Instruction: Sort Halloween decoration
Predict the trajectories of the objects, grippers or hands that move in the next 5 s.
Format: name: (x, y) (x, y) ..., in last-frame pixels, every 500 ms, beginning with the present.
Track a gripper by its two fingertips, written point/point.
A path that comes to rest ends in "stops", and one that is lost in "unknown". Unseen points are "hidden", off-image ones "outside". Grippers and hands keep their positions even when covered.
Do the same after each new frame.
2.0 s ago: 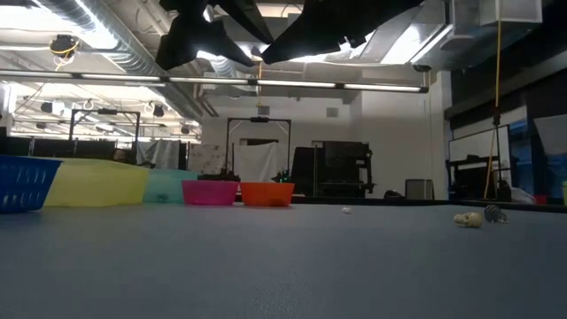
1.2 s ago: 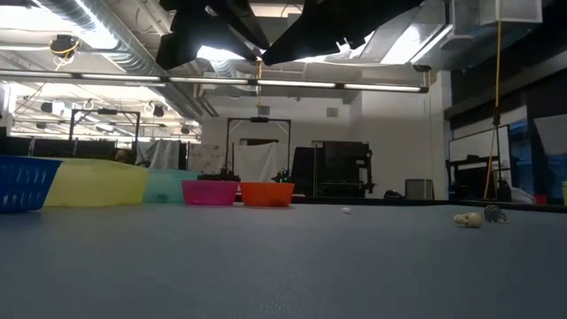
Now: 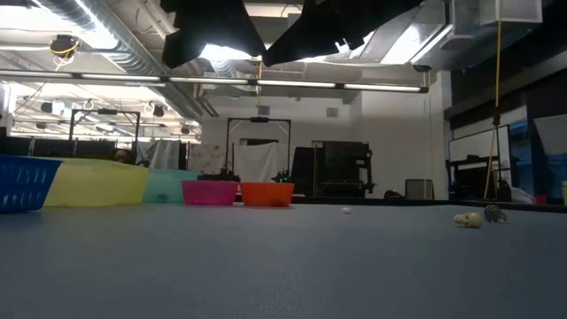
robot's left gripper: (262, 54)/(263, 53) (259, 60)/(265, 46) (258, 61)/(266, 46) (258, 60)/(266, 46) (261, 55)/(263, 51) (261, 54)/(263, 52) (261, 54)/(262, 52) (261, 55)/(263, 53) (249, 65)/(250, 63) (160, 98)/(160, 97) (128, 105)/(129, 105)
robot's right gripper: (266, 60)/(267, 60) (265, 61)/(265, 61) (266, 63)/(267, 63) (264, 59)/(264, 59) (264, 59)/(265, 59) (264, 59)/(264, 59) (262, 58)/(263, 58) (260, 55)/(264, 57) (296, 47)/(297, 49) (326, 54)/(326, 53) (317, 89)/(319, 90)

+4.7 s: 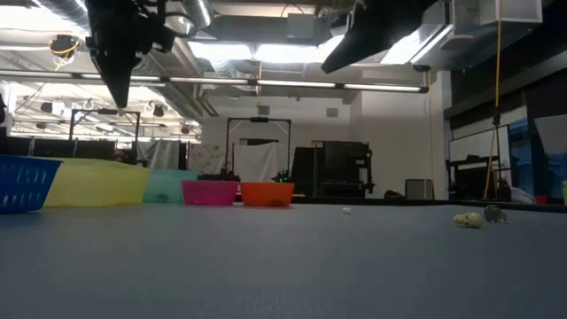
robot's left gripper: (123, 106)/(123, 106) (122, 105)/(122, 106) (98, 148)/(98, 150) (113, 153)/(117, 157) (133, 154)/(138, 156) stops
robot's right gripper: (324, 72)/(324, 72) (318, 96)/(320, 97) (317, 97)/(320, 98) (328, 111)/(333, 111) (350, 158)/(363, 162) (343, 192)/(359, 196) (340, 205)/(357, 208) (339, 204)/(356, 207) (339, 204)/(356, 206) (341, 216)/(358, 217) (349, 217)/(354, 218)

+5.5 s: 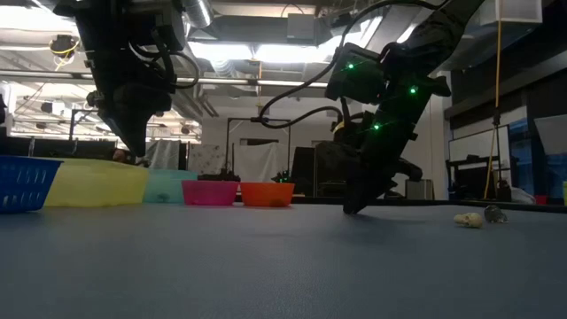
small white toy skull: hidden hidden hidden hidden hidden hidden (243, 96) (243, 96) (243, 96) (243, 97) (208, 184)
robot's left gripper: (137, 153)/(142, 156) (139, 153)/(144, 155) (159, 150)/(165, 151) (222, 119)/(228, 110) (239, 101)/(245, 91) (239, 101)/(246, 90) (241, 98)/(247, 88) (243, 94)/(245, 91) stops
robot's right gripper: (350, 218)/(353, 218) (338, 204)/(340, 204) (304, 174)/(306, 175) (270, 142)/(271, 143) (248, 112)/(249, 113) (242, 100)/(243, 102) (242, 100)/(243, 102) (242, 101)/(243, 102) stops

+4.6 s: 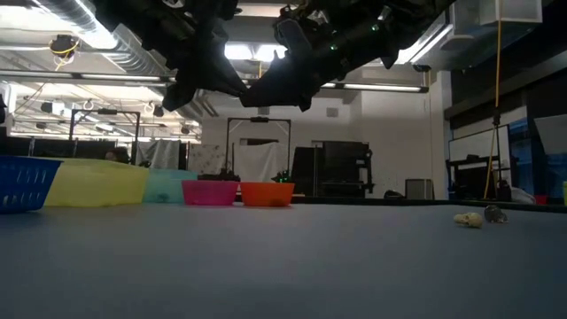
small white toy skull: (243, 97) (199, 206) (168, 207) (139, 208) (124, 209) stops
robot's left gripper: (244, 94)/(245, 92) (244, 94)/(244, 93) (218, 124)/(219, 121) (195, 156)/(192, 154) (150, 194)/(140, 194) (144, 195)/(133, 196) (125, 207)/(112, 208) (134, 209)/(122, 210) (129, 210)/(117, 211) (127, 210)/(117, 211) (123, 211)/(121, 211)
robot's right gripper: (242, 101)/(244, 103) (241, 100)/(246, 108) (263, 134)/(266, 139) (265, 136)/(268, 141) stops

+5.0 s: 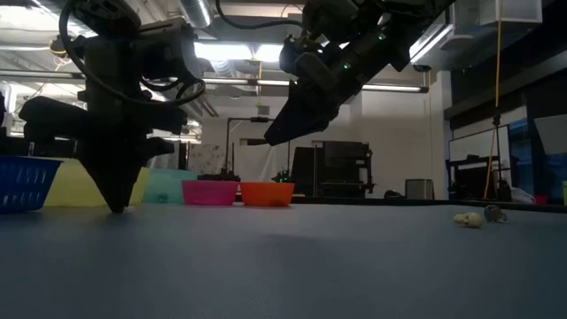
robot's left gripper: (123, 211)/(121, 211) (124, 210)/(123, 210) (156, 180)/(155, 180) (148, 145)/(148, 145) (100, 134)/(100, 134) (98, 132)/(94, 134) (100, 133)/(96, 136) (103, 134)/(100, 137) (109, 136)/(105, 139) stops
robot's right gripper: (267, 139)/(271, 143) (267, 139)/(271, 144) (267, 139)/(271, 143) (267, 139)/(271, 143) (267, 139)/(271, 144) (267, 139)/(271, 144) (310, 126)/(310, 132) (429, 153)/(416, 157) (473, 211)/(457, 208) (490, 213)/(472, 212) (470, 209)/(454, 210)

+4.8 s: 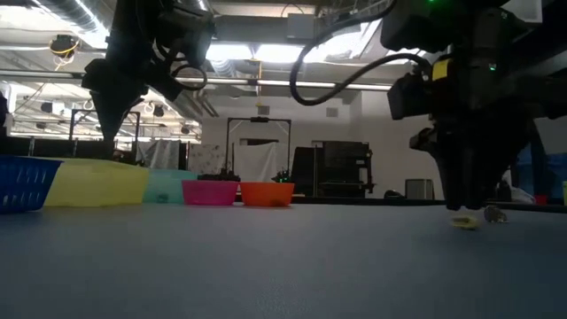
cream toy skull: (466, 222) (467, 222) (467, 222) (458, 216) (420, 188) (382, 160) (336, 126) hidden hidden hidden hidden
robot's left gripper: (110, 137)/(107, 139) (112, 137)/(109, 140) (114, 138)/(111, 141) (116, 139)/(114, 141) (127, 141)/(125, 144) (171, 146)/(172, 146) (214, 120)/(216, 113) (251, 68)/(246, 60) (281, 14)/(273, 7) (281, 7)/outside outside
robot's right gripper: (470, 209)/(453, 210) (470, 209)/(456, 210) (472, 231)/(456, 227) (471, 233)/(459, 230) (468, 232)/(461, 230) (410, 189)/(403, 189) (335, 125)/(331, 126) (318, 96)/(314, 102) (297, 12)/(293, 28) outside/(279, 3) outside/(272, 4)

